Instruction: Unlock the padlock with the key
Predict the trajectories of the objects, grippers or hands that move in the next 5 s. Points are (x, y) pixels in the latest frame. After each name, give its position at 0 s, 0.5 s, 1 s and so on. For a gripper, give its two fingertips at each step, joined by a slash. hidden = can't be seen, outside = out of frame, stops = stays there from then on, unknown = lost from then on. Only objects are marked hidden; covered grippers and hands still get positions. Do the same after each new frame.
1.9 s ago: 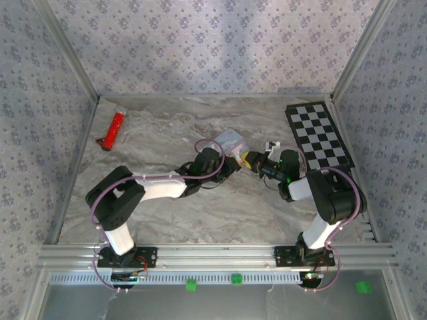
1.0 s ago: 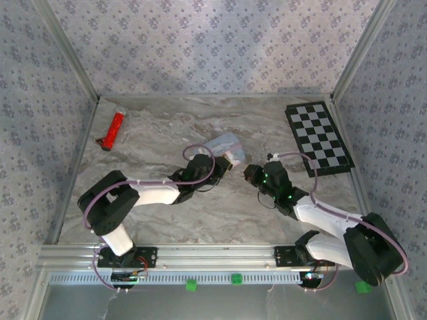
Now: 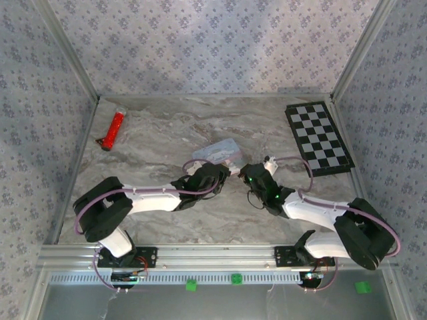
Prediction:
light blue and pink tin box: (218, 158) (218, 158) (218, 157) (218, 157) (218, 157) (218, 157) (217, 157) (217, 156) (215, 155) (212, 154) (208, 153)
robot's left gripper: (226, 171)/(227, 169) (227, 170)/(228, 168) (226, 170)/(227, 168) (226, 170)/(227, 168) (227, 171)/(228, 169) (227, 171)/(228, 169) (227, 171)/(227, 169) (227, 170)/(228, 168) (223, 167)/(224, 165) (212, 166)/(213, 164) (213, 173)/(214, 171)
robot's right gripper: (246, 167)/(246, 168) (242, 165)/(242, 166) (245, 169)/(245, 169) (244, 169)/(244, 169) (244, 168)/(244, 168) (243, 168)/(243, 169) (240, 168)/(241, 169) (236, 168)/(237, 168) (233, 164)/(240, 171) (224, 175)/(237, 173) (217, 184)/(226, 175)

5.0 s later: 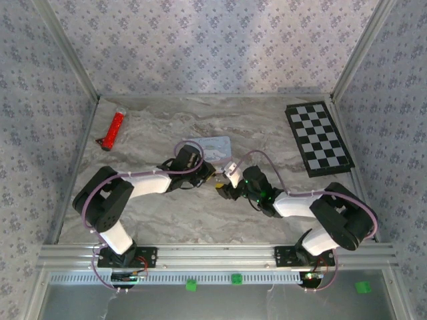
light blue and pink tin box: (208, 153) (208, 154) (207, 154) (207, 154) (206, 154) (207, 153) (207, 153) (211, 148) stops
small black padlock: (213, 175) (211, 175) (210, 175) (209, 175) (209, 175) (211, 175) (211, 174) (218, 167) (220, 167) stops
robot's left gripper: (213, 173)/(214, 171) (212, 174)/(213, 172) (212, 174)/(213, 172) (209, 172)/(211, 171) (208, 175)/(209, 174) (203, 177)/(213, 168) (176, 153)/(196, 145) (185, 157)/(203, 150) (193, 159)/(210, 152) stops
robot's right gripper: (217, 184)/(225, 175) (215, 185)/(219, 179) (213, 180)/(216, 176) (212, 178)/(212, 178) (210, 182)/(210, 181) (213, 182)/(213, 182) (214, 181)/(215, 181) (221, 173)/(221, 173) (227, 171)/(229, 171) (226, 167)/(233, 167) (220, 170)/(228, 169)

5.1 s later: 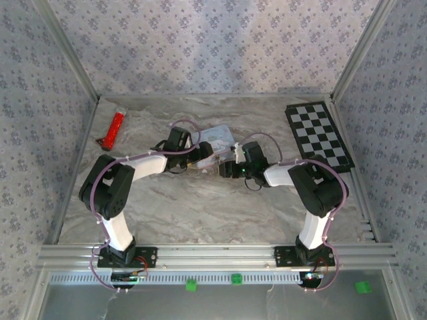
small black padlock: (222, 167) (221, 166) (222, 165) (227, 162) (232, 154) (252, 155) (263, 174) (268, 183) (270, 185) stops
robot's left gripper: (193, 160)/(210, 152) (191, 161)/(207, 152) (193, 160)/(208, 151) (201, 161)/(216, 151) (204, 160)/(219, 150) (186, 164)/(205, 158) (155, 169)/(177, 168) (141, 171)/(164, 169) (132, 173)/(156, 167) (100, 171)/(124, 158) (114, 161)/(138, 158)
robot's right gripper: (219, 169)/(227, 168) (220, 168)/(226, 168) (220, 168)/(222, 168) (226, 163)/(227, 164) (231, 153)/(232, 154) (251, 155)/(253, 156) (264, 173)/(266, 174) (267, 185)/(270, 186) (271, 178)/(285, 182) (290, 157)/(309, 159) (291, 161)/(309, 162)

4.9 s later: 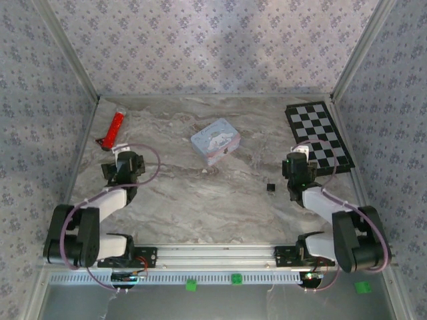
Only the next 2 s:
robot's left gripper: (110, 164)/(134, 158) (116, 161)/(139, 157) (120, 154)/(143, 151) stops
robot's right gripper: (291, 162)/(309, 164) (290, 152)/(309, 153) (289, 153)/(312, 155) stops

